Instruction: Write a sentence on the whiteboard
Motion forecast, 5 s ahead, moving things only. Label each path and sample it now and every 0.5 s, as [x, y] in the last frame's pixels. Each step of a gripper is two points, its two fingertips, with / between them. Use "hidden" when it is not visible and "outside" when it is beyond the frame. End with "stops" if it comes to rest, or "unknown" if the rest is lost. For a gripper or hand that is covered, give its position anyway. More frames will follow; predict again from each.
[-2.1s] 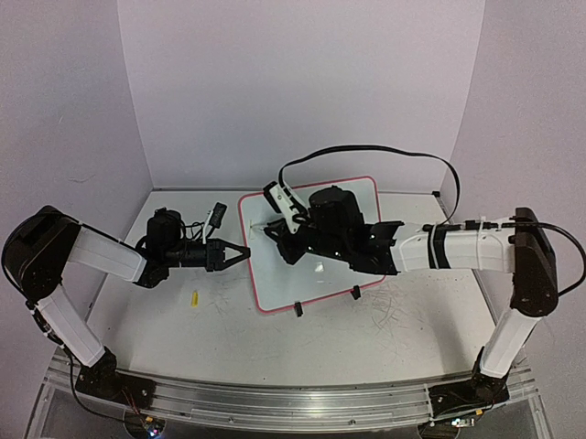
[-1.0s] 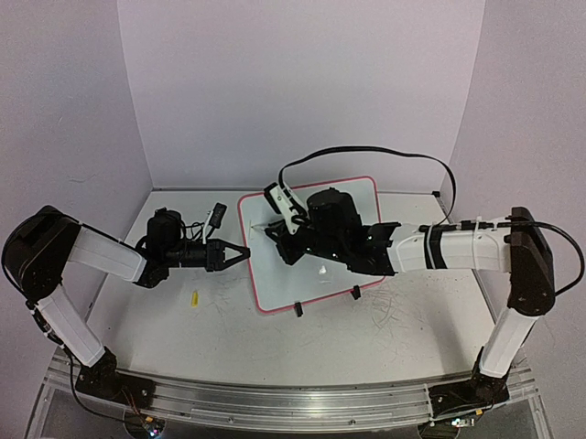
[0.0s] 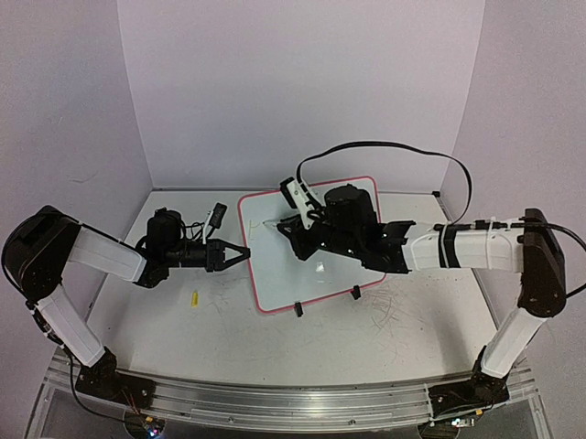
white marker with yellow ink: [281, 225] [279, 218] [277, 219] [277, 222] [277, 233] [276, 238] [285, 223] [285, 224] [283, 226] [282, 229] [281, 232]
right gripper: [280, 221]/[277, 226] [278, 214]/[274, 219] [276, 216]/[272, 220] [276, 218]/[272, 223] [276, 230]/[272, 235] [275, 234]/[272, 239] [285, 219]/[281, 223] [285, 219]/[281, 224] [283, 222]/[279, 227] [282, 225]/[278, 230] [280, 228]/[276, 233]

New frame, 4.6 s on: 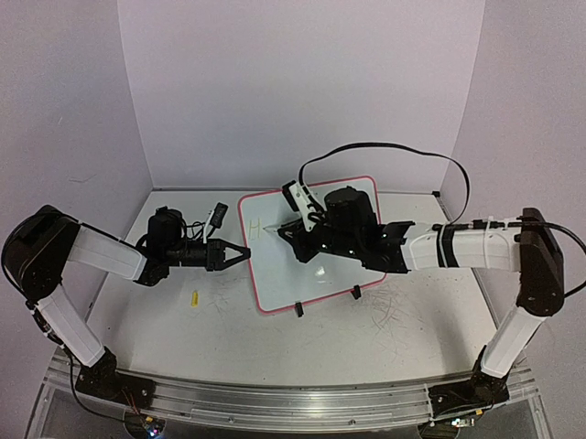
white marker with yellow ink: [282, 230] [281, 233] [280, 234] [281, 234] [282, 234] [284, 233] [285, 231] [286, 227] [287, 236] [292, 234] [296, 228]
right gripper: [281, 226]/[277, 230] [280, 229]/[276, 234] [280, 230]/[276, 235] [281, 230]/[277, 235] [282, 230]/[279, 234] [283, 230]/[280, 234] [285, 227]/[281, 233] [285, 223]/[281, 228] [287, 233]/[283, 238] [292, 229]/[288, 235] [296, 223]/[292, 228]

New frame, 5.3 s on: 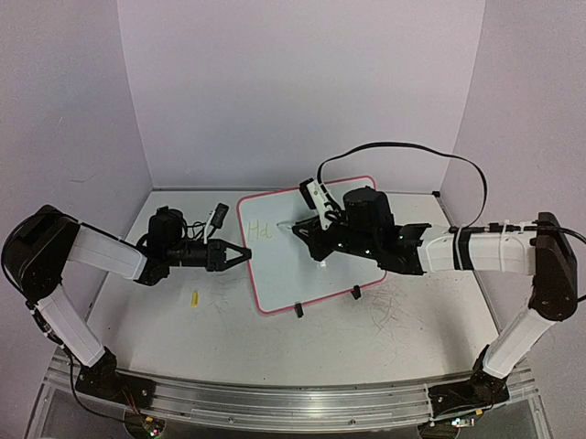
white marker with yellow ink: [296, 228] [298, 226] [297, 227] [298, 230] [301, 230] [296, 230] [292, 230] [290, 230] [288, 240] [289, 248] [292, 230]
right gripper: [296, 223]/[292, 228] [297, 221]/[294, 226] [296, 222]/[292, 227] [298, 225]/[294, 231] [300, 225]/[296, 230] [296, 226]/[292, 231] [292, 226]/[288, 231] [289, 225]/[285, 231] [287, 236]/[284, 242] [288, 244]/[284, 249] [291, 227]/[287, 231]

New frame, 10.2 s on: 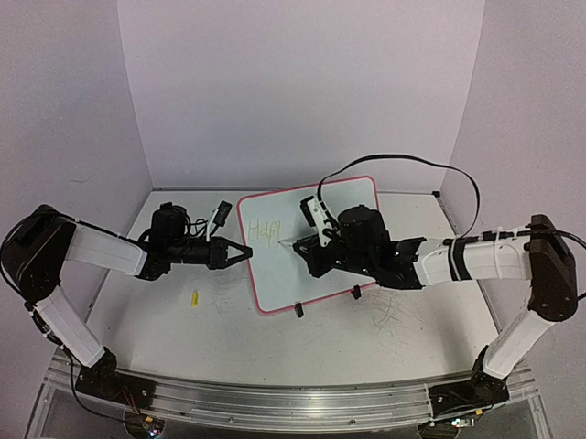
white marker with yellow ink: [297, 245] [297, 227] [296, 226] [300, 230] [299, 233] [300, 231] [307, 225] [305, 223] [304, 221] [305, 225] [305, 229]
right gripper: [297, 241]/[293, 245] [297, 222]/[294, 227] [296, 222]/[292, 227] [299, 225]/[296, 230] [299, 229]/[295, 234] [300, 226]/[296, 231] [306, 221]/[303, 226] [304, 219]/[300, 223] [303, 218]/[299, 222] [305, 222]/[301, 226] [305, 225]/[301, 229]

